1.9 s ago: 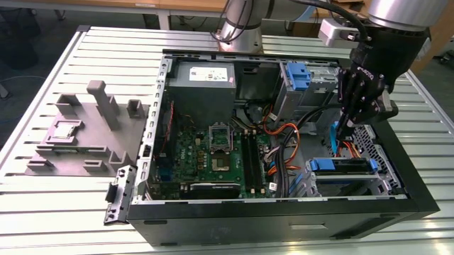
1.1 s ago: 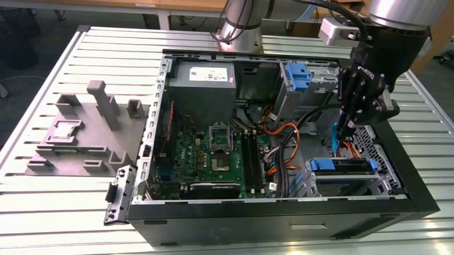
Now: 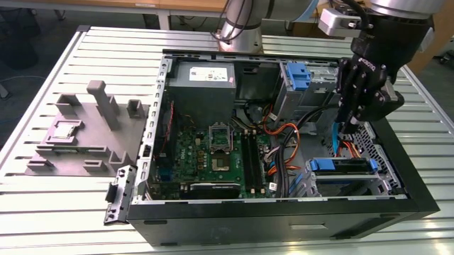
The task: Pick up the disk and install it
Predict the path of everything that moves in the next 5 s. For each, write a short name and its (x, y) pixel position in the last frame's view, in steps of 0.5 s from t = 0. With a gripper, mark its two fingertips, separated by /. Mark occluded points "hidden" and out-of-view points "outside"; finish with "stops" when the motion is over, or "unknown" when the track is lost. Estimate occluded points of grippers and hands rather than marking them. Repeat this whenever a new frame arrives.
black robot gripper: (340, 128)/(345, 132) (341, 128)/(346, 132) (342, 127)/(347, 132) (341, 129)/(346, 133) (340, 131)/(344, 135) (339, 133)/(343, 137) (338, 134)/(342, 138) stops

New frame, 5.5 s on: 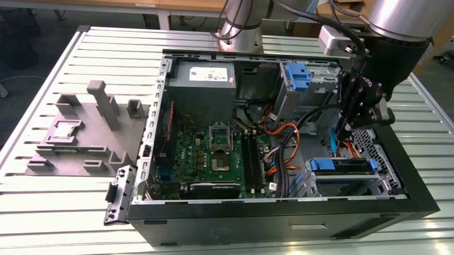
black robot gripper: (337, 137)/(340, 142) (337, 140)/(341, 145) (337, 143)/(341, 147) (338, 146)/(341, 150) (338, 148)/(341, 153) (338, 151)/(342, 155) (338, 152)/(342, 156) (339, 153)/(342, 157) stops

